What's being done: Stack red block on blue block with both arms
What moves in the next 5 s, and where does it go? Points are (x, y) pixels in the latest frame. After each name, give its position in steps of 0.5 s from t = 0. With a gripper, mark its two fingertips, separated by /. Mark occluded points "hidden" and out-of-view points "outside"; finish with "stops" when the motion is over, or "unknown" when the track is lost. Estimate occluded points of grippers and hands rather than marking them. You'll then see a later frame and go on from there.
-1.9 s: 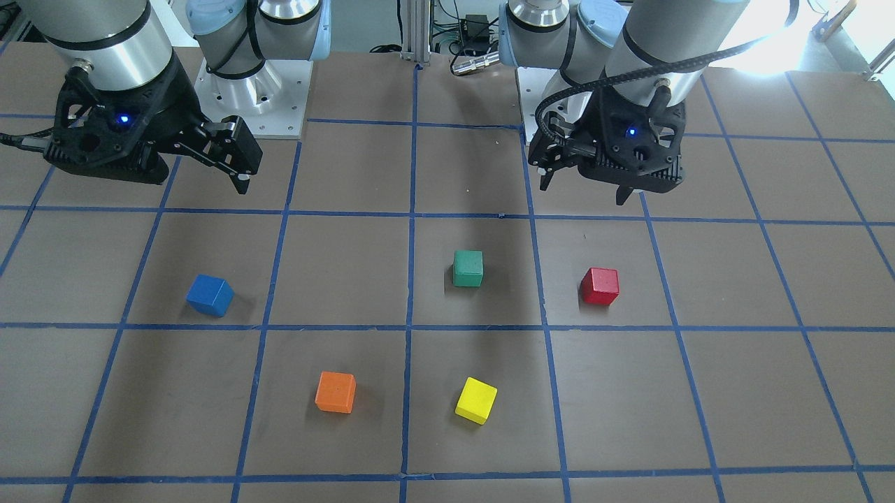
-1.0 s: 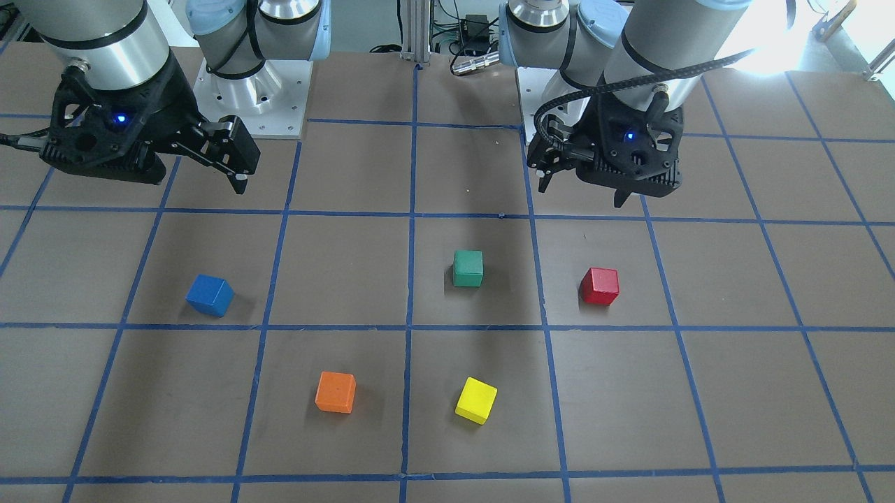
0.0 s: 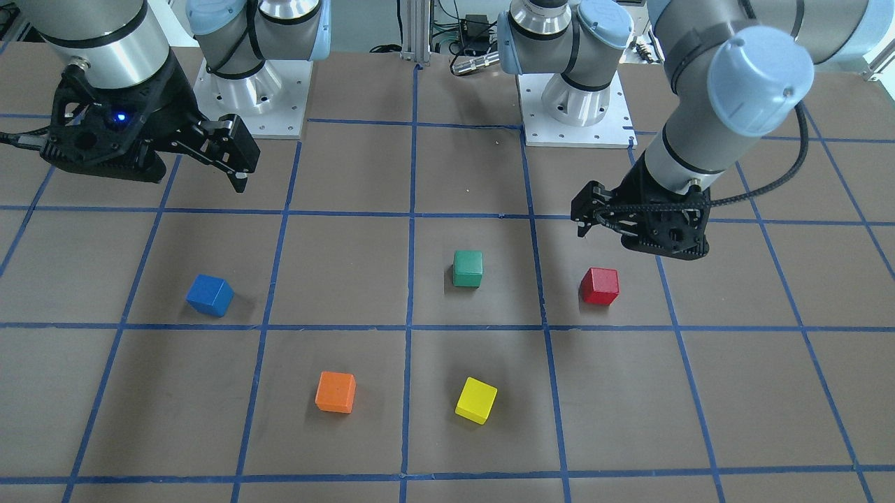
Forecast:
red block: (600, 286) (600, 286) (600, 286) (600, 286) (600, 286) (590, 287) (558, 288) (511, 289) (441, 289) (385, 289) (385, 289)
robot's left gripper: (641, 241)/(583, 231) (629, 265)/(579, 258) (626, 266)/(579, 260) (626, 272)/(579, 266) (625, 277)/(580, 271) (617, 280)/(589, 276) (610, 278)/(579, 274) (512, 274)/(480, 270) (434, 277)/(403, 274) (406, 281)/(377, 279) (404, 281)/(373, 278)

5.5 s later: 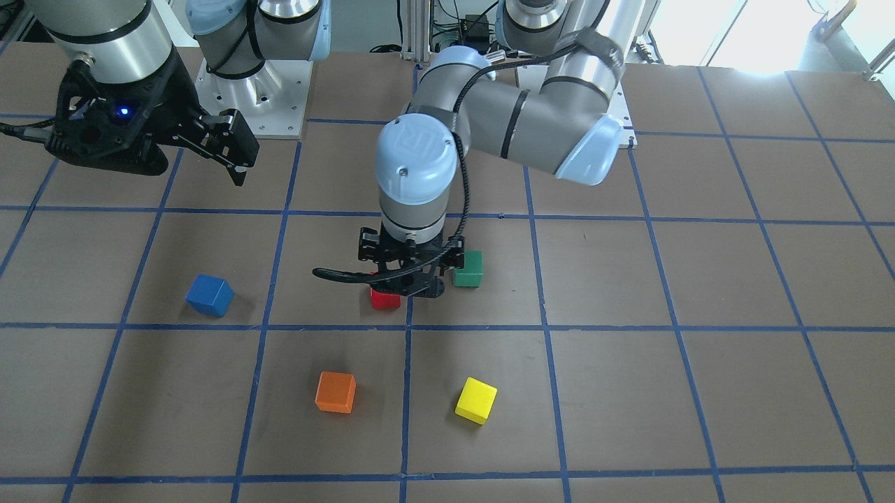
red block: (385, 289) (385, 289) (385, 289) (385, 289) (385, 289) (385, 289) (385, 289) (337, 283) (267, 274) (196, 265) (190, 270)
robot's left gripper: (442, 270)/(388, 265) (567, 238)/(504, 230) (652, 188)/(587, 177) (632, 197)/(570, 190) (617, 203)/(556, 195) (615, 206)/(555, 199) (621, 217)/(558, 210) stops
robot's right gripper: (241, 179)/(166, 170) (319, 198)/(253, 196) (378, 231)/(322, 235) (394, 253)/(342, 258) (400, 273)/(349, 278) (402, 280)/(353, 284) (403, 284)/(357, 288) (392, 284)/(364, 286) (343, 272)/(310, 271) (222, 263)/(189, 255) (205, 268)/(174, 257)

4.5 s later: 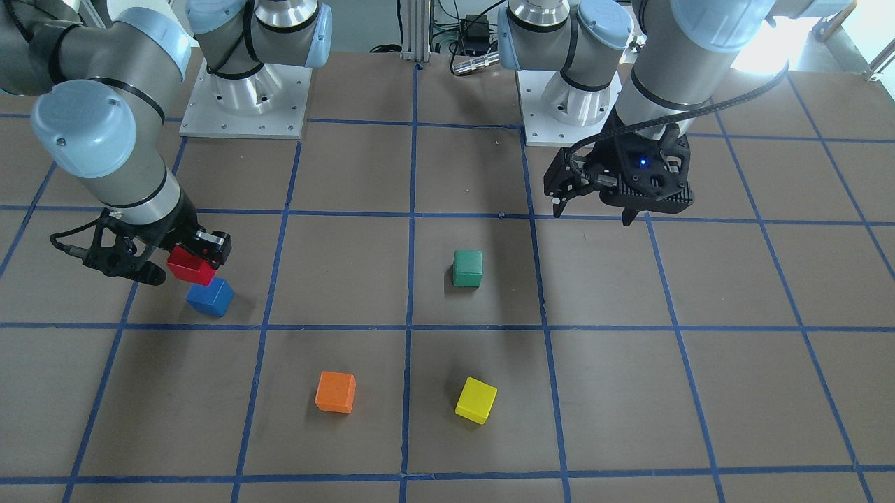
red block: (192, 264) (189, 271) (188, 277) (190, 280) (192, 283) stops
robot's right gripper: (220, 263)/(187, 254) (205, 268)/(174, 258) (211, 278)/(181, 271) (217, 276)/(186, 270) (216, 276)/(187, 269) (213, 289)/(183, 281) (214, 289)/(184, 281) (216, 286)/(187, 279) (217, 287)/(188, 279) (224, 287)/(177, 275) (213, 275)/(161, 262)

